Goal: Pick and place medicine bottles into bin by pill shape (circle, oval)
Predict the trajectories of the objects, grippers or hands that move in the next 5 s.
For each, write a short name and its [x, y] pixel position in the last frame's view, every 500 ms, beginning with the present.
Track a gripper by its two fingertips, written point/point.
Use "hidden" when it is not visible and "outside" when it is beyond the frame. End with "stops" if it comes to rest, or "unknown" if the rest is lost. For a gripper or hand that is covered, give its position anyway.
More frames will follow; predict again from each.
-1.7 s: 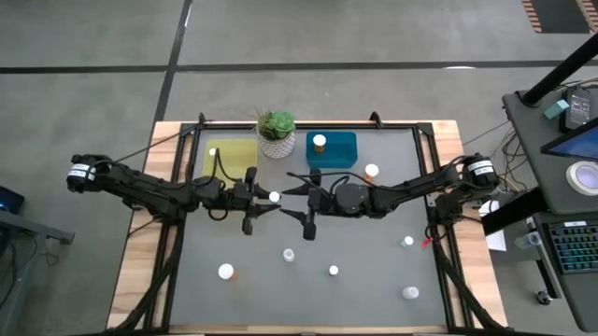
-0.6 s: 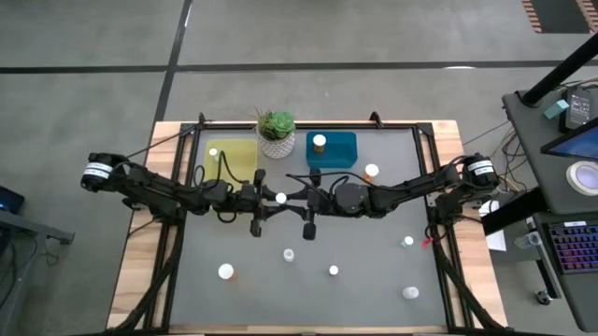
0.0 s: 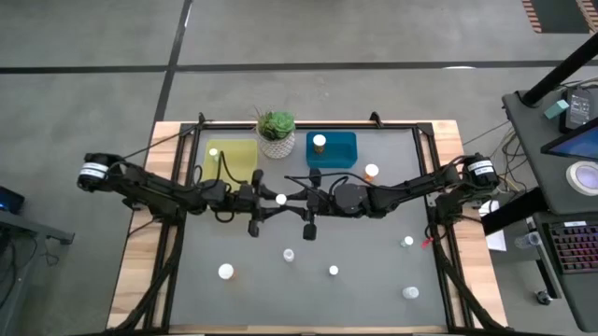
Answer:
small white-capped bottle with green label: [281, 200] [292, 200] [297, 201] [299, 202] [299, 202] [300, 203] [301, 203] [302, 203] [285, 193] [263, 178] [239, 151]
robot's left gripper: [287, 199]/[287, 208] [279, 197]/[279, 212] [287, 195]/[287, 209] [297, 196]/[298, 210] [301, 196]/[302, 210] [301, 200]/[302, 206] [301, 200]/[302, 206] [301, 200]/[301, 206] [297, 200]/[297, 207] [266, 172]/[267, 178] [239, 148]/[243, 153]
robot's right gripper: [281, 204]/[282, 199] [291, 206]/[292, 201] [302, 206]/[303, 202] [303, 206]/[304, 202] [303, 206]/[304, 202] [303, 206]/[303, 202] [302, 205]/[303, 201] [303, 206]/[304, 200] [304, 205]/[306, 194] [321, 200]/[323, 189] [325, 201]/[327, 190]

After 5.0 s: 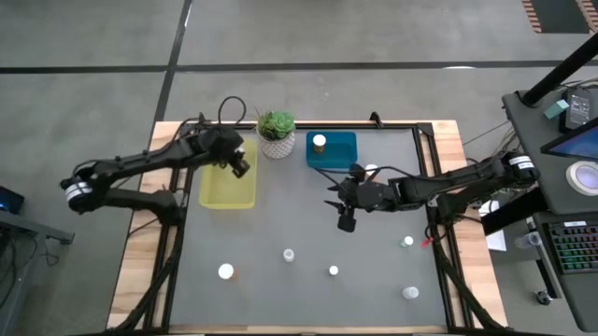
robot's left gripper: [239, 148]/[243, 153] [246, 145]/[250, 148] [245, 145]/[249, 148] [244, 146]/[249, 149] [243, 146]/[250, 151] [239, 142]/[247, 148] [258, 160]/[263, 171] [271, 201]/[271, 214] [270, 226]/[269, 239] [276, 241]/[274, 255] [277, 241]/[275, 255]
robot's right gripper: [325, 201]/[327, 190] [325, 201]/[327, 191] [325, 201]/[327, 191] [325, 201]/[327, 191] [325, 201]/[327, 191] [325, 201]/[327, 191] [321, 212]/[323, 201] [312, 232]/[313, 221] [324, 241]/[325, 230] [340, 268]/[339, 256] [343, 273]/[342, 263]

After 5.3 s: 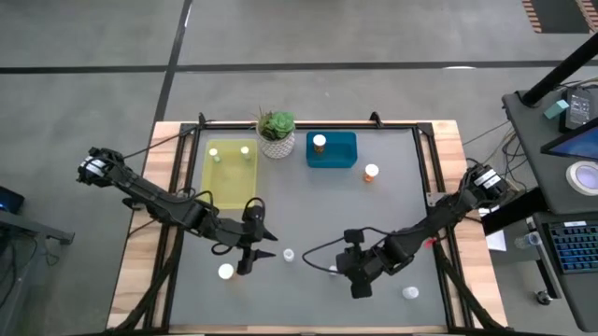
small brown bottle with white cap: [334, 271] hidden hidden hidden [332, 255] [326, 201] [339, 142] [338, 138] [337, 141] stops
robot's left gripper: [277, 241]/[275, 254] [277, 240]/[275, 254] [277, 240]/[275, 254] [277, 239]/[275, 253] [275, 224]/[273, 238] [271, 191]/[270, 205] [267, 149]/[269, 162] [263, 141]/[266, 154] [257, 130]/[260, 142] [252, 128]/[256, 140] [252, 128]/[256, 141]
robot's right gripper: [341, 270]/[340, 265] [337, 281]/[335, 264] [333, 279]/[332, 265] [332, 274]/[331, 268] [330, 263]/[330, 255] [324, 202]/[325, 196] [340, 139]/[344, 134] [336, 138]/[339, 134] [335, 140]/[338, 136] stops

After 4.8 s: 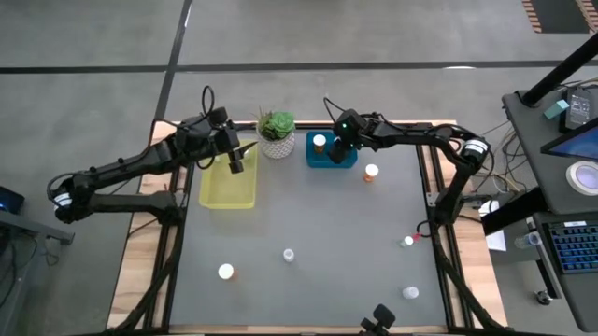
robot's left gripper: [252, 128]/[256, 141] [252, 128]/[256, 141] [254, 133]/[258, 146] [263, 155]/[265, 166] [270, 177]/[271, 189] [275, 211]/[274, 223] [280, 241]/[277, 254] [277, 247]/[273, 260] [269, 239]/[265, 253] [266, 231]/[262, 245] [266, 229]/[262, 243]
robot's right gripper: [335, 142]/[338, 138] [334, 143]/[340, 136] [335, 142]/[343, 133] [321, 151]/[327, 141] [318, 167]/[323, 155] [316, 212]/[318, 198] [317, 246]/[316, 232] [296, 258]/[296, 244] [288, 262]/[288, 248] stops

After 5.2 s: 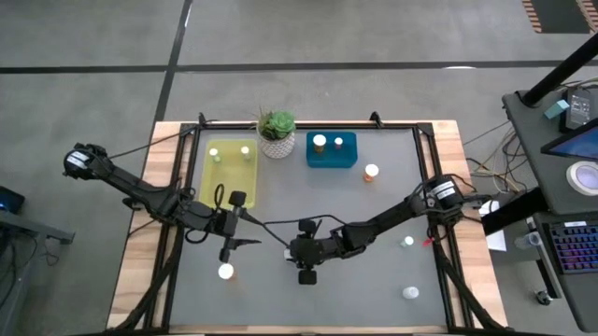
white plastic medicine bottle: [290, 254] [293, 228] [295, 198] [288, 181] [305, 160] [322, 139] hidden hidden [331, 147] hidden hidden
robot's left gripper: [265, 227]/[261, 241] [256, 209]/[255, 224] [252, 198]/[253, 213] [247, 189]/[250, 204] stops
robot's right gripper: [287, 258]/[287, 250] [294, 230]/[293, 221] [303, 193]/[301, 186] [295, 175]/[294, 169] [314, 135]/[320, 130] [321, 132]/[327, 128] [327, 137]/[333, 134] [328, 142]/[335, 138] [327, 145]/[333, 142] stops

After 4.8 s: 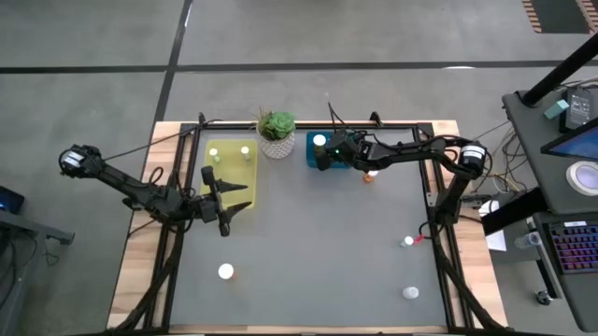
robot's left gripper: [248, 188]/[251, 201] [248, 188]/[251, 201] [248, 187]/[251, 201] [248, 187]/[251, 201] [248, 188]/[252, 202] [258, 195]/[261, 208] [266, 208]/[269, 221] [265, 244]/[269, 255] [248, 279]/[252, 288] stops
robot's right gripper: [326, 148]/[332, 145] [325, 148]/[334, 144] [325, 146]/[334, 141] [322, 163]/[328, 155] [329, 184]/[331, 174] [348, 181]/[349, 171] [355, 173]/[357, 164] [356, 170]/[358, 161] [350, 163]/[353, 158] [369, 162]/[371, 160] [373, 164]/[380, 161]

